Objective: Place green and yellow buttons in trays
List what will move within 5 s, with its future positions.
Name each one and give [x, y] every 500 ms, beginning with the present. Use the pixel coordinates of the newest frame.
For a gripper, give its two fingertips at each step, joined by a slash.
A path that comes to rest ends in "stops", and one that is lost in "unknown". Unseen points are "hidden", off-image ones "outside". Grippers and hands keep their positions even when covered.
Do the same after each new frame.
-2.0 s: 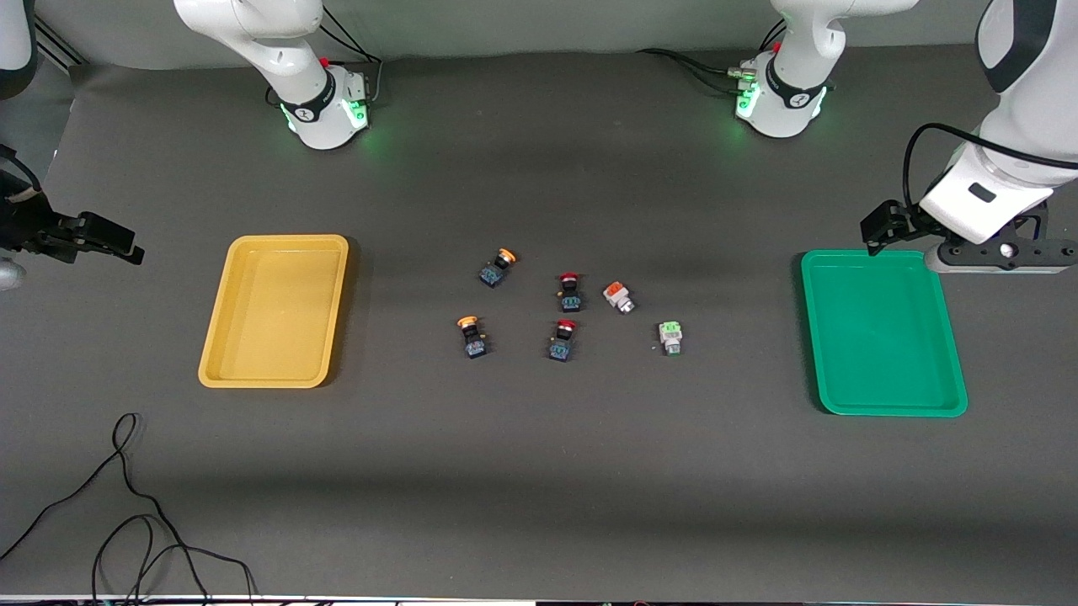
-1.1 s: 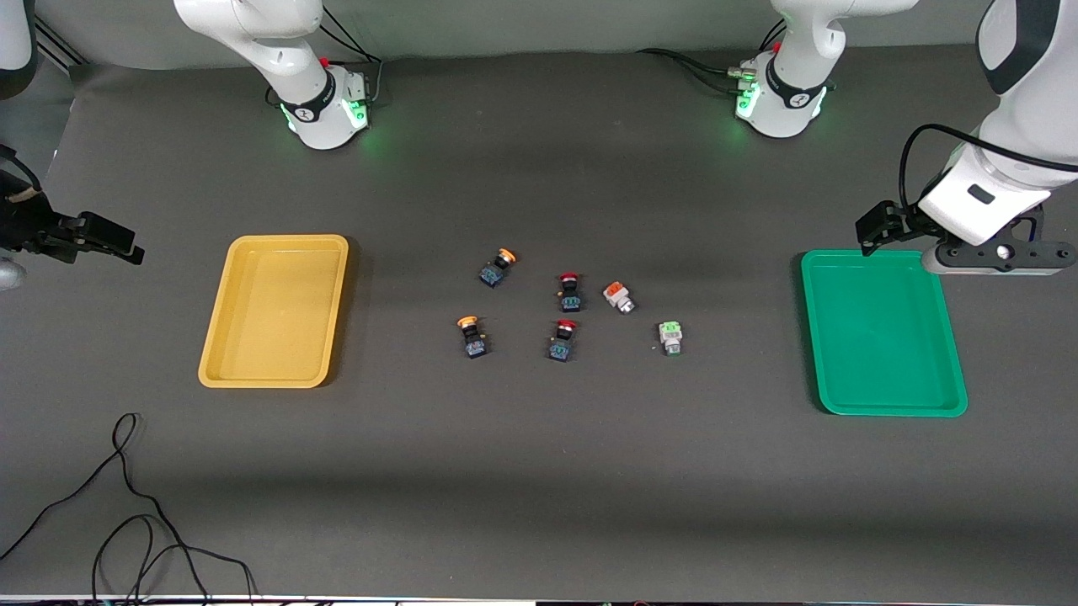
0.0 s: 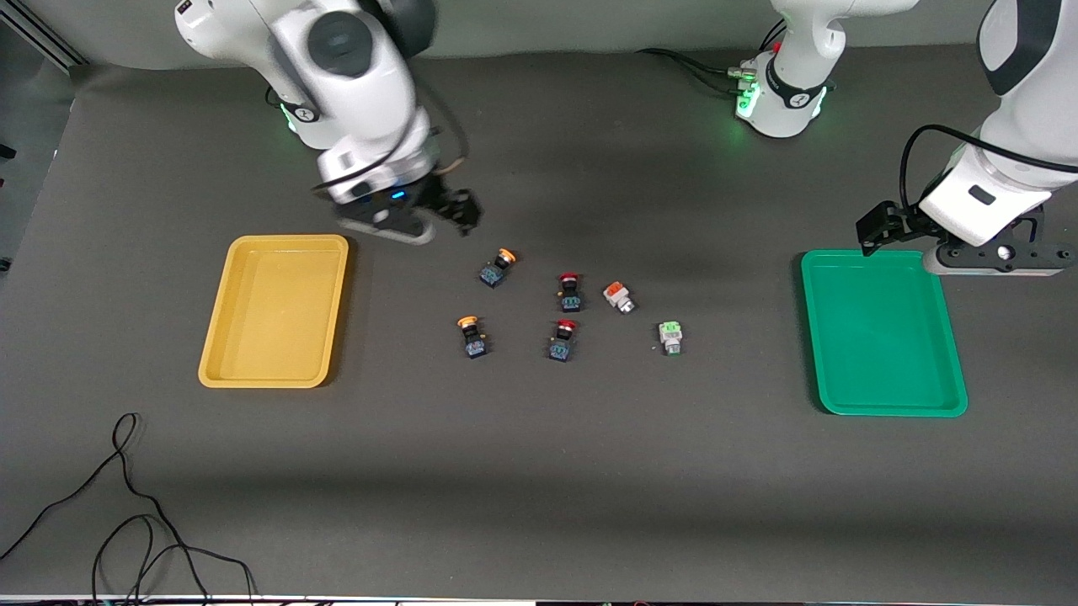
yellow-capped black button: [497, 266] [497, 266] [497, 266] [497, 266] [500, 269] [471, 257] [305, 302] [221, 307] [217, 312] [241, 320] [253, 324]
green and white button: [670, 337] [670, 337] [670, 337] [670, 337] hidden hidden hidden hidden hidden [957, 338] [938, 343]
robot's left gripper: [867, 251]/[937, 251] [856, 251]/[925, 251] [738, 270]/[798, 267] [673, 320]/[723, 317] [653, 330]/[696, 327] [650, 330]/[683, 327] [660, 334]/[678, 332] [678, 332]/[698, 329] [809, 312]/[834, 310] [939, 318]/[964, 320] [919, 336]/[941, 339]
robot's right gripper: [409, 220]/[460, 233] [451, 220]/[496, 239] [479, 257]/[515, 275] [482, 267]/[515, 285] [491, 278]/[507, 285] [452, 260]/[472, 269] [294, 310]/[318, 313] [180, 315]/[202, 313] [233, 320]/[251, 319] [228, 336]/[261, 331] [195, 357]/[241, 348]

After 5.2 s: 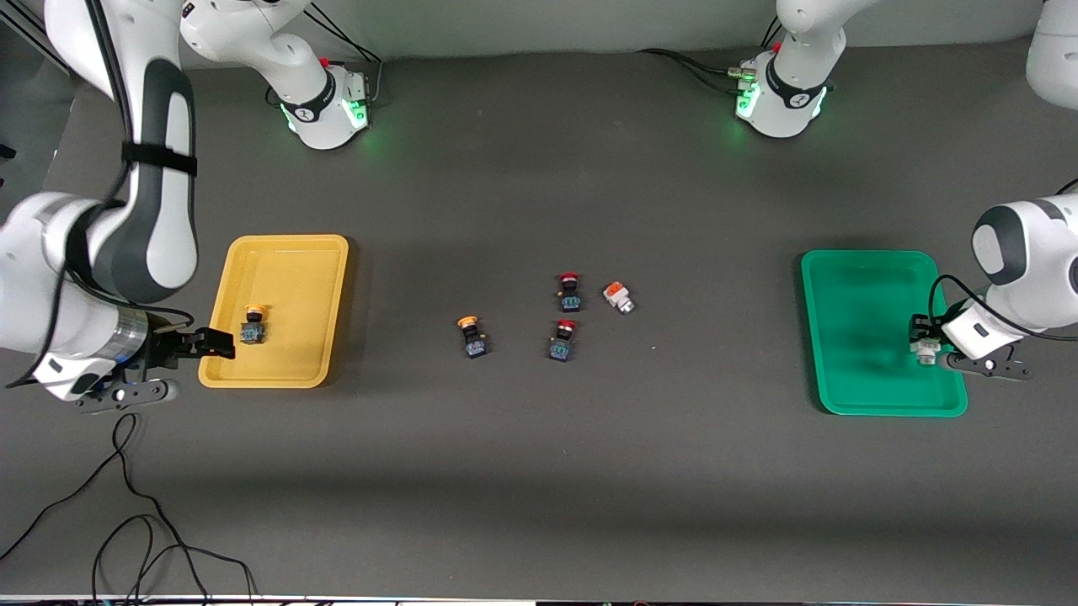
yellow-capped black button: [473, 337] [473, 337] [473, 337] [473, 337] [473, 337] [469, 333] [402, 323] [267, 313] [265, 313] [285, 315] [300, 316]
robot's left gripper: [913, 338]/[935, 341] [902, 337]/[922, 338] [890, 332]/[927, 335] [905, 308]/[959, 314] [798, 295]/[855, 289] [651, 310]/[698, 292] [608, 311]/[648, 292] [602, 303]/[640, 286] [601, 307]/[635, 287] [606, 303]/[621, 294] [622, 304]/[638, 294]
robot's right gripper: [178, 362]/[231, 353] [325, 346]/[378, 339] [429, 341]/[480, 329] [450, 354]/[494, 345] [456, 349]/[490, 342] [464, 350]/[482, 346] [408, 328]/[430, 325] [255, 325]/[279, 324] [240, 326]/[259, 325] [285, 322]/[303, 321] [277, 326]/[313, 325]

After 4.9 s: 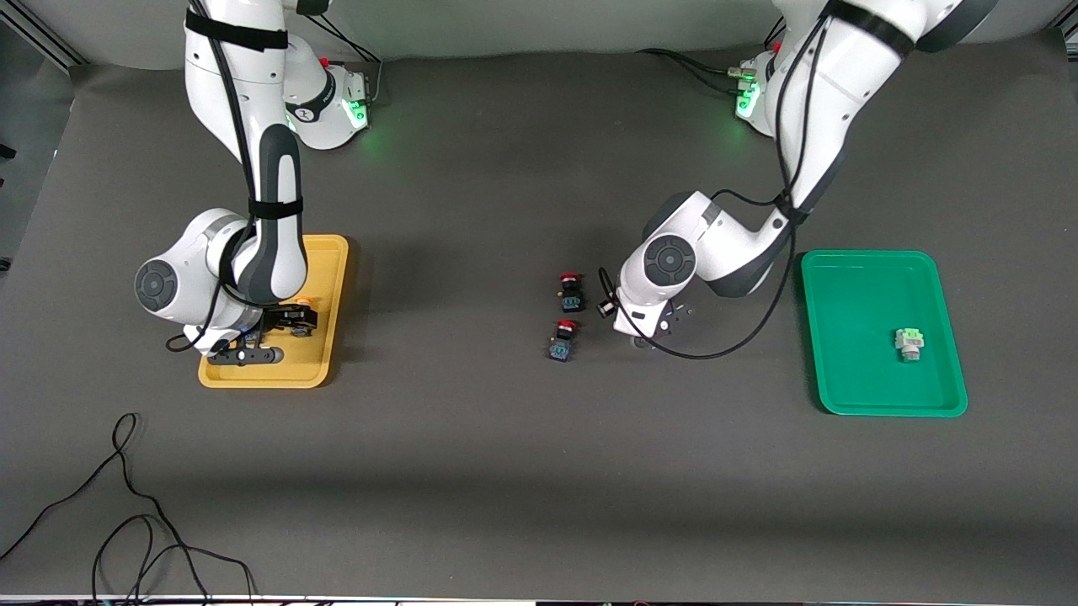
orange and white button: [617, 303] [661, 298] [804, 303] [885, 324] [874, 332] [860, 332] stops
robot's left gripper: [613, 306]/[629, 296] [671, 297]/[691, 286] [790, 307]/[814, 300] [868, 323]/[892, 321] [854, 330]/[874, 330] [848, 330]/[867, 330] [842, 332]/[867, 332] [864, 329]/[913, 328] [910, 271]/[980, 271] stops
robot's right gripper: [282, 324]/[312, 323] [239, 329]/[284, 326] [189, 308]/[241, 302] [175, 296]/[233, 292] [140, 286]/[198, 283] [122, 268]/[181, 266] [94, 254]/[153, 255] [89, 253]/[149, 254] stops

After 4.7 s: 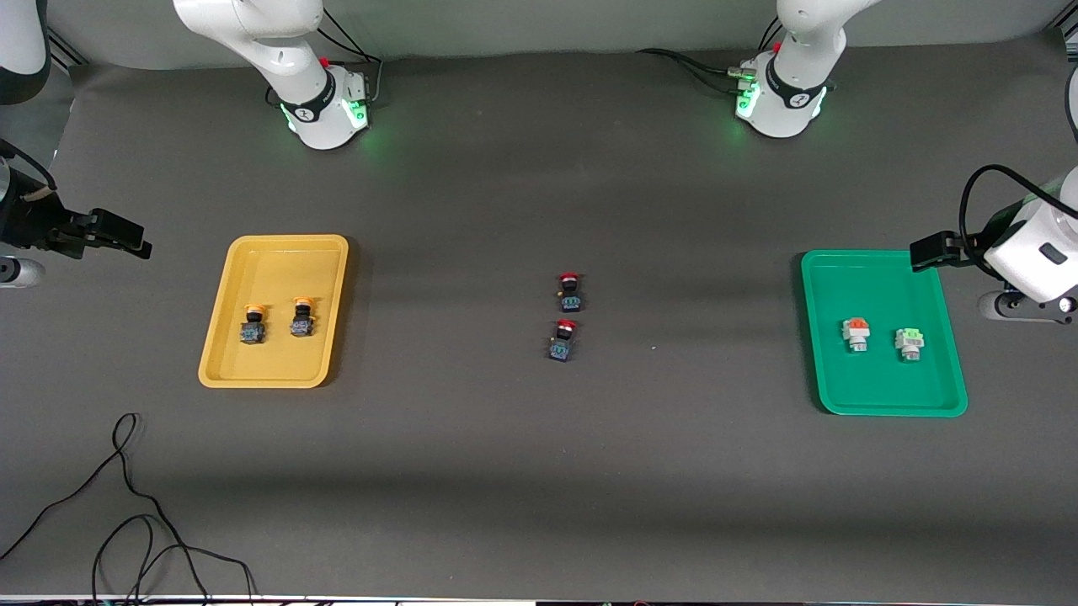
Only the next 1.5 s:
robot's left gripper: [917, 266]/[990, 267] [911, 268]/[984, 269] [901, 265]/[975, 266] [879, 256]/[950, 259]

